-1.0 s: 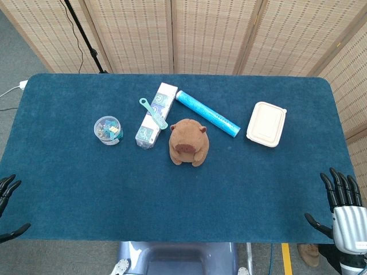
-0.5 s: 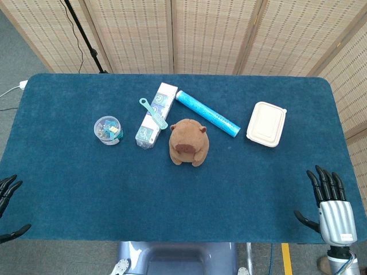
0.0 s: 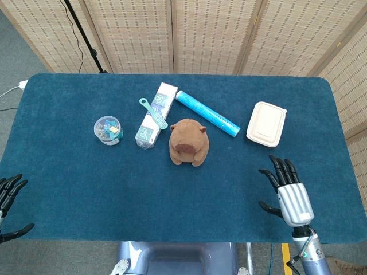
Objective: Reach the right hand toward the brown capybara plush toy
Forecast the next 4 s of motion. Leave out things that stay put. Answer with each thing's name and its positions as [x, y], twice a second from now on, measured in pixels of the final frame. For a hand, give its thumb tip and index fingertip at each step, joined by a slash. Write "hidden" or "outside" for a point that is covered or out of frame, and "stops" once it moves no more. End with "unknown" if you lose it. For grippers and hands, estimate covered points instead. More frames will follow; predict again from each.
right robot hand: [259, 202]/[259, 170] [234, 189]/[233, 167] [211, 178]/[211, 160] [198, 175]/[199, 159] [198, 170]/[200, 155] [198, 167]/[200, 153] [197, 164]/[199, 152] [197, 162]/[199, 152] [198, 160]/[199, 152]

